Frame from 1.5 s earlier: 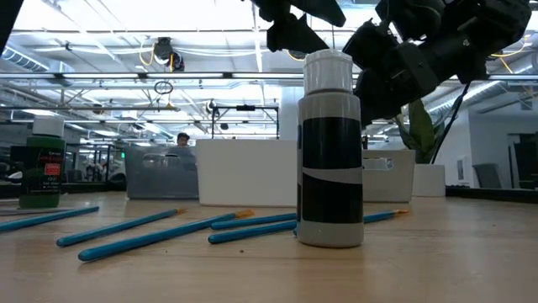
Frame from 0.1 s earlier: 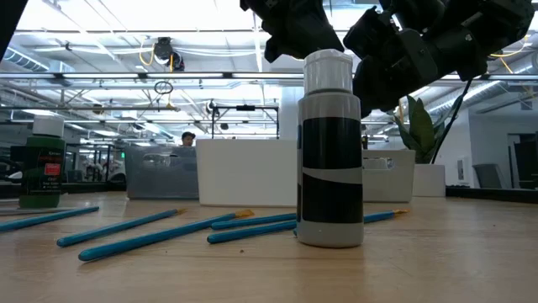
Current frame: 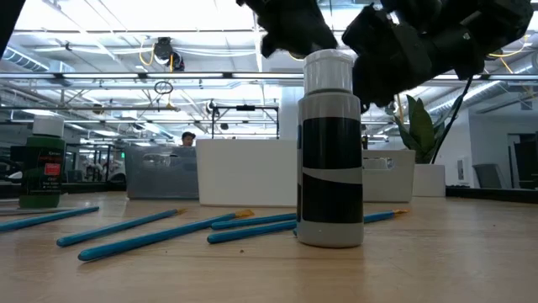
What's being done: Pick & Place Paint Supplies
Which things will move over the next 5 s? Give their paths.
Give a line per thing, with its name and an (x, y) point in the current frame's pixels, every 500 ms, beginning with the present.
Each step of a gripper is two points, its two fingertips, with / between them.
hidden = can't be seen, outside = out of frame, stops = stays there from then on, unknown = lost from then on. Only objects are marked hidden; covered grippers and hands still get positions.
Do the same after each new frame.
large blue paintbrush: (355, 221) (355, 221) (355, 221) (355, 221) (355, 221) (355, 221) (355, 221) (355, 221) (355, 221) hidden (402, 227)
blue paintbrush: (284, 226) (284, 226) (284, 226) (284, 226) (284, 226) (284, 226) (284, 226) (284, 226) (284, 226) (281, 225) (269, 221)
robot's left gripper: (319, 49)/(324, 40) (233, 21)/(239, 17) (188, 119)/(196, 116) (173, 149)/(182, 148) (173, 156)/(186, 154) (180, 136)/(200, 130) (194, 73)/(207, 54) (204, 47)/(213, 22) (219, 50)/(227, 22) (230, 28)/outside (231, 25)/outside
robot's right gripper: (316, 99)/(315, 105) (334, 86)/(329, 99) (338, 66)/(332, 82) (335, 60)/(329, 76) (335, 61)/(330, 77) (337, 64)/(331, 79) (354, 57)/(340, 74) (368, 74)/(351, 91) (328, 98)/(309, 122) (283, 184)/(289, 188) (287, 155)/(288, 165)

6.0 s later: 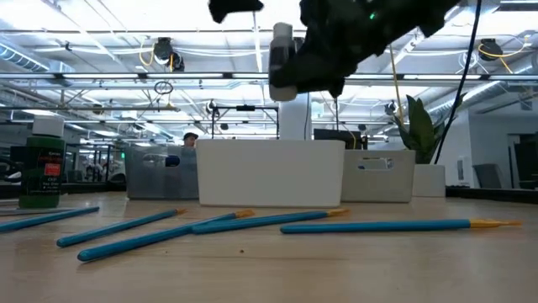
white paint bottle with black label: (282, 63) (279, 67) (276, 71) (276, 71) (253, 47) (217, 79) (203, 149) hidden hidden hidden hidden
robot's left gripper: (261, 11)/outside (273, 54)/(274, 32) (277, 52)/(276, 28) (278, 50)/(278, 36) (257, 13)/(258, 3) (204, 76)/(208, 72) (208, 131)/(214, 129) (214, 149)/(220, 148) (211, 152)/(222, 150) (203, 107)/(218, 98) (154, 53)/(157, 33)
robot's right gripper: (281, 78)/(284, 85) (279, 88)/(282, 93) (277, 89)/(279, 93) (277, 90)/(279, 94) (282, 92)/(287, 101) (286, 83)/(291, 96) (282, 72)/(287, 85) (283, 69)/(287, 83) (284, 68)/(287, 81) (290, 58)/(291, 74) outside

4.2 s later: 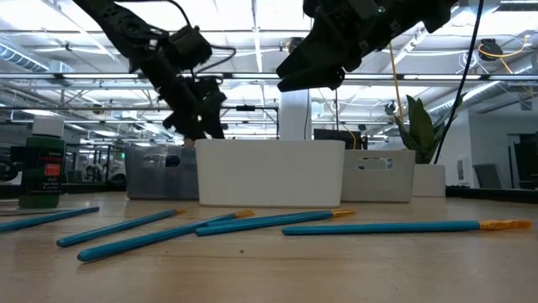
large blue paintbrush: (406, 226) (406, 226) (406, 226) (406, 226) (406, 226) (408, 227) (404, 184) (374, 4) hidden hidden hidden
robot's left gripper: (210, 142)/(225, 138) (187, 77)/(198, 63) (137, 51)/(136, 29) (130, 56)/(128, 33) stops
robot's right gripper: (284, 68)/(287, 82) (314, 24)/(310, 46) outside (474, 41)/(431, 71) (490, 190)/(445, 186) (484, 209)/(461, 205) (470, 170)/(470, 170) (379, 23)/(379, 23) (319, 106)/(319, 106) (318, 129)/(318, 129) (318, 129)/(318, 130)

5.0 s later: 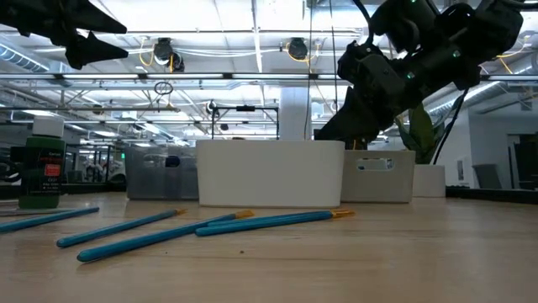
blue paintbrush: (276, 221) (276, 221) (276, 222) (276, 222) (276, 223) (277, 223) (281, 223) (285, 223) (304, 190) (360, 72) hidden
wide-bristled blue paintbrush: (166, 235) (166, 235) (166, 235) (166, 235) (166, 235) (166, 235) (161, 234) (144, 232) (101, 223) stops
small-tipped blue paintbrush: (121, 226) (121, 226) (121, 226) (121, 226) (121, 226) (121, 226) (121, 226) (117, 225) (99, 219) stops
robot's right gripper: (318, 129)/(318, 130) (314, 89)/(313, 97) (326, 0)/(319, 22) (338, 120)/(329, 123) (335, 186)/(328, 187) (357, 197)/(347, 199) (361, 201)/(350, 199) (360, 202)/(358, 201) (362, 193)/(362, 193) (309, 27)/(309, 27) (285, 86)/(285, 86)

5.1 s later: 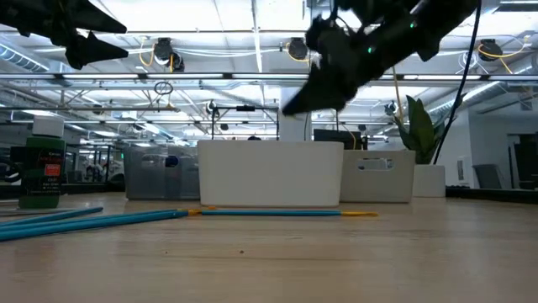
robot's left gripper: (130, 55)/(128, 33) (130, 55)/(128, 33) (130, 55)/(128, 33) (130, 55)/(128, 33) (130, 55)/(128, 33) (130, 55)/(128, 33) (134, 39)/(132, 11) (142, 21)/outside (46, 105)/(37, 77) (56, 119)/(49, 101) (63, 127)/(58, 118)
robot's right gripper: (292, 103)/(292, 103) (309, 130)/(309, 130) (308, 128)/(310, 130) (308, 85)/(311, 96) (363, 53)/(363, 61) (388, 53)/(386, 61) (400, 37)/(395, 44) (395, 42)/(391, 49) (390, 46)/(388, 53) (398, 21)/(393, 29) (398, 22)/(393, 31)

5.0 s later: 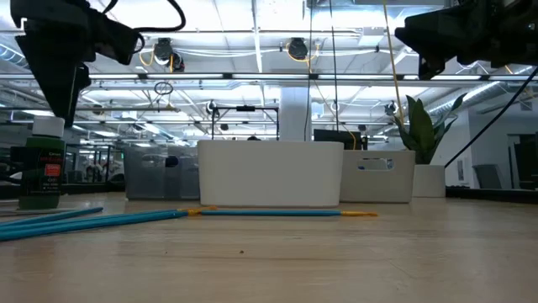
green paint bottle: (43, 163) (42, 163) (40, 163) (108, 109) (184, 94) (173, 123) (163, 143) (154, 157) (149, 166) stops
robot's left gripper: (63, 127)/(58, 118) (49, 132)/(45, 128) (43, 130)/(43, 128) (124, 64)/(126, 58) (179, 78)/(182, 75) (178, 110)/(180, 109) (147, 127)/(149, 126) (142, 143)/(144, 142) (141, 137)/(147, 134) (133, 75)/(140, 53) outside
robot's right gripper: (398, 22)/(393, 31) (399, 24)/(393, 32) (397, 27)/(392, 35) (397, 27)/(392, 35) (397, 28)/(392, 36) (397, 34)/(392, 42) stops

